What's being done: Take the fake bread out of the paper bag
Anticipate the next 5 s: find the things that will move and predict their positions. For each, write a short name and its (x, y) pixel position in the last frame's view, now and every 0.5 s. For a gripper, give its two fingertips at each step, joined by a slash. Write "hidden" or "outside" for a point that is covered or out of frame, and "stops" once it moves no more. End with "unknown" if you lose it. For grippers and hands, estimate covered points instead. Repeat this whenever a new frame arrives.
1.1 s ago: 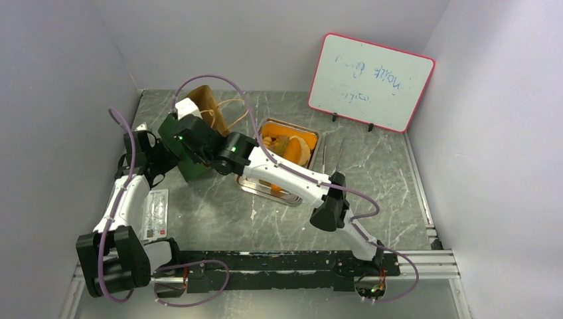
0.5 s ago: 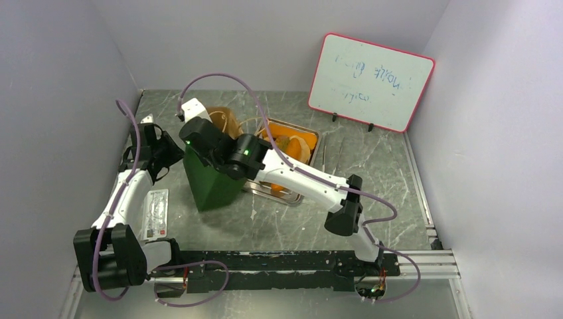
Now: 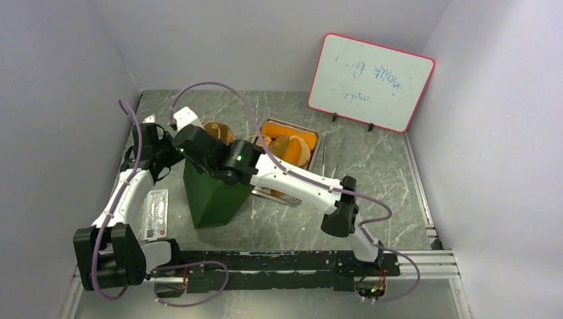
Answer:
green paper bag: (215, 175) (197, 181) (195, 179) (195, 179) (195, 179) (195, 179) (195, 179) (195, 179) (194, 174) (191, 165) (187, 141)
robot's left gripper: (183, 154)/(186, 153) (174, 161)/(179, 157) (173, 166)/(178, 161) (172, 167)/(177, 163) (172, 169)/(177, 164) (172, 169)/(177, 165) (172, 169)/(177, 165) (172, 169)/(177, 165) (172, 168)/(177, 163) (169, 169)/(174, 164) (164, 170)/(169, 166)
robot's right gripper: (197, 157)/(199, 155) (175, 188)/(186, 177) (164, 189)/(181, 171) (167, 192)/(185, 172) (190, 185)/(210, 167) (247, 197)/(250, 195) (239, 225)/(240, 224) (222, 235)/(223, 234) (207, 234)/(208, 233) (195, 212)/(195, 212) (190, 183)/(191, 183)

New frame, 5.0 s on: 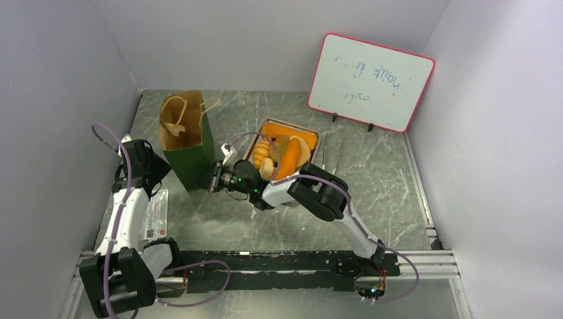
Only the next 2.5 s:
green paper bag: (186, 139) (179, 126) (176, 113) stops
robot's left gripper: (164, 171)/(168, 166) (157, 170)/(161, 165) (155, 169)/(160, 164) (153, 168)/(157, 163) (158, 162)/(163, 157) (192, 160)/(200, 158)
robot's right gripper: (191, 181)/(191, 181) (187, 166)/(187, 166) (185, 153)/(186, 153) (196, 175)/(198, 175) (250, 136)/(263, 135) (335, 148)/(360, 158)

